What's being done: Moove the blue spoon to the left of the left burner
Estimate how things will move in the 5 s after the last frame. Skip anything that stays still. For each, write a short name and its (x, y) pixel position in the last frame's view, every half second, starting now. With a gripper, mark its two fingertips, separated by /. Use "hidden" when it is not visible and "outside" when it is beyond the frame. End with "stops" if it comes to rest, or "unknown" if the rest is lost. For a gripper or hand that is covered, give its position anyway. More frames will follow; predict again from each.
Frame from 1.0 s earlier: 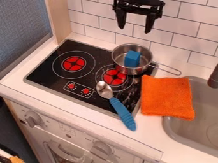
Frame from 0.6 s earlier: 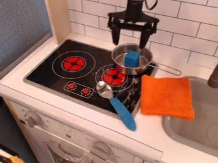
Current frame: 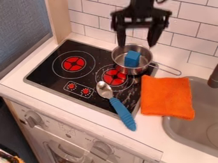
spoon with blue handle: (116, 105) (116, 105) (116, 105) (119, 105) (122, 105) (112, 100) (94, 93) (73, 69) (61, 56) (52, 49) (50, 50)
black robot gripper: (122, 47)/(151, 47) (119, 83)/(147, 79) (109, 108)/(135, 99) (112, 109)/(133, 101) (116, 109)/(130, 103) (106, 106)/(118, 99) (89, 99)/(101, 91) (65, 72)/(81, 69) (54, 57)/(69, 58) (47, 49)/(59, 51) (44, 52)/(55, 55)

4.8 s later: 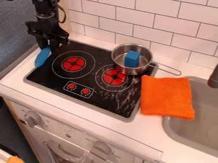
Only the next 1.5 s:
spoon with blue handle: (49, 49) (51, 53) (52, 55) (52, 55)
black robot gripper: (43, 50)/(54, 54) (45, 54)/(56, 56) (45, 53)/(58, 56) (40, 47)/(60, 51)

